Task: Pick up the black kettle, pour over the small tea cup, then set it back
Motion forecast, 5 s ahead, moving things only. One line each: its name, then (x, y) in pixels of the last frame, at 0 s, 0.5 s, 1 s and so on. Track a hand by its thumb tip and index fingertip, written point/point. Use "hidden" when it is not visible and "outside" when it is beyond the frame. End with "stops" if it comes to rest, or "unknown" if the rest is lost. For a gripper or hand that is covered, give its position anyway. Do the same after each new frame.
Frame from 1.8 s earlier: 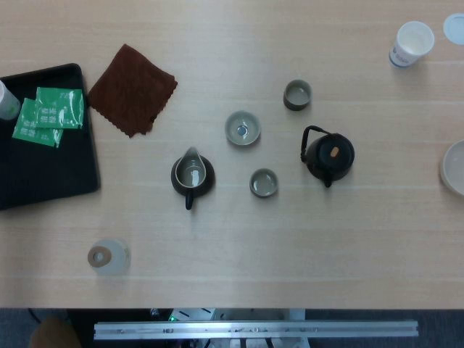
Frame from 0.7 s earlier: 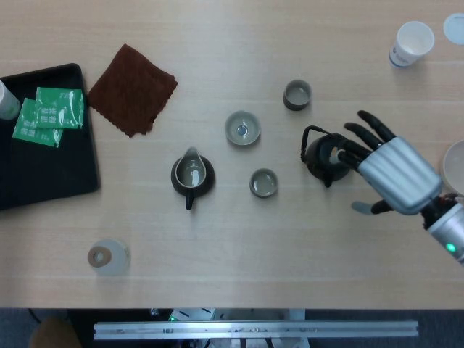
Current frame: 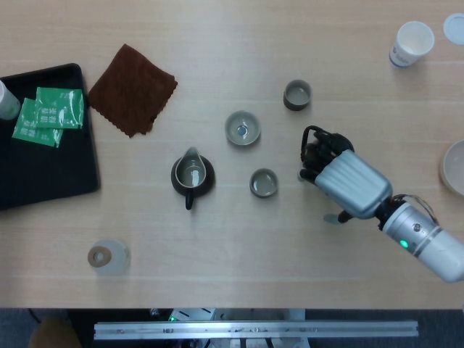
black kettle: (329, 156) (330, 155) (340, 147) (348, 142) (348, 142) (348, 142) (350, 143) (357, 152) (361, 157) stops
five-fingered robot hand: (324, 217)/(300, 178) (320, 217)/(297, 178) (329, 199)/(310, 160) (337, 187)/(322, 146) (331, 164)/(316, 123) (333, 152)/(321, 111) (340, 153)/(329, 115) (348, 159)/(341, 125) (357, 169)/(353, 138) (367, 176)/(366, 150) (372, 171)/(370, 154)

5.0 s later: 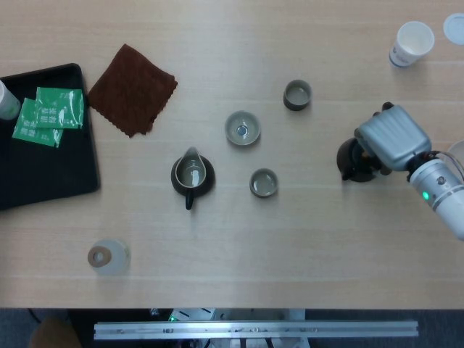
black kettle: (361, 157) (361, 157) (361, 157) (361, 157) (361, 157) (350, 154) (349, 153) (350, 148) (354, 135) (355, 126) (358, 115)
five-fingered robot hand: (372, 171)/(370, 154) (365, 159)/(366, 145) (360, 158)/(355, 141) (366, 162)/(361, 147) (360, 168)/(355, 151) (356, 167)/(349, 148) (351, 167)/(352, 145) (324, 153)/(357, 139) (334, 120)/(360, 127) (340, 106)/(360, 117) (343, 97)/(359, 107)

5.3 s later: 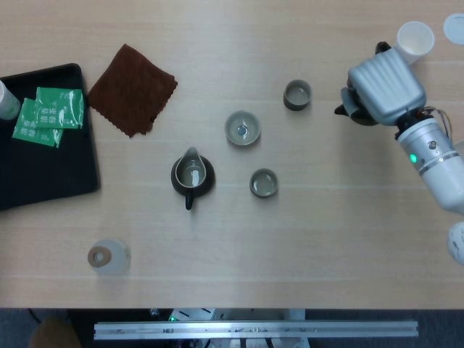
black kettle: (363, 100) (355, 93) (348, 83) (339, 76) (339, 71) (337, 68) (337, 65) (338, 63) (336, 65) (331, 75) (329, 96)
five-fingered robot hand: (344, 89)/(358, 99) (339, 79)/(353, 90) (328, 68)/(343, 79) (316, 65)/(329, 74) (312, 62)/(325, 70) (306, 66)/(320, 70) (304, 68)/(318, 71) (304, 67)/(318, 70) (304, 67)/(317, 71) (305, 67)/(319, 75) (311, 86)/(327, 95)

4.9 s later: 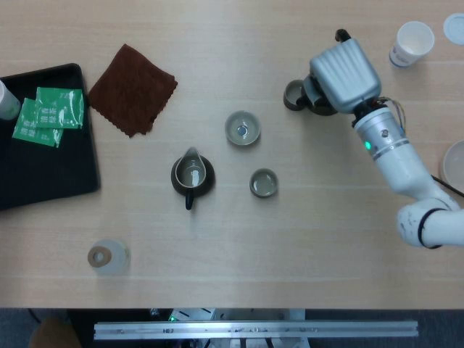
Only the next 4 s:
black kettle: (326, 89) (345, 123) (354, 147) (355, 159) (359, 159) stops
five-fingered robot hand: (306, 79)/(321, 89) (333, 112)/(349, 118) (343, 139)/(357, 143) (344, 154)/(356, 158) (347, 159)/(352, 151) (346, 156)/(331, 117) (376, 139)/(355, 90) (413, 129)/(397, 74) outside

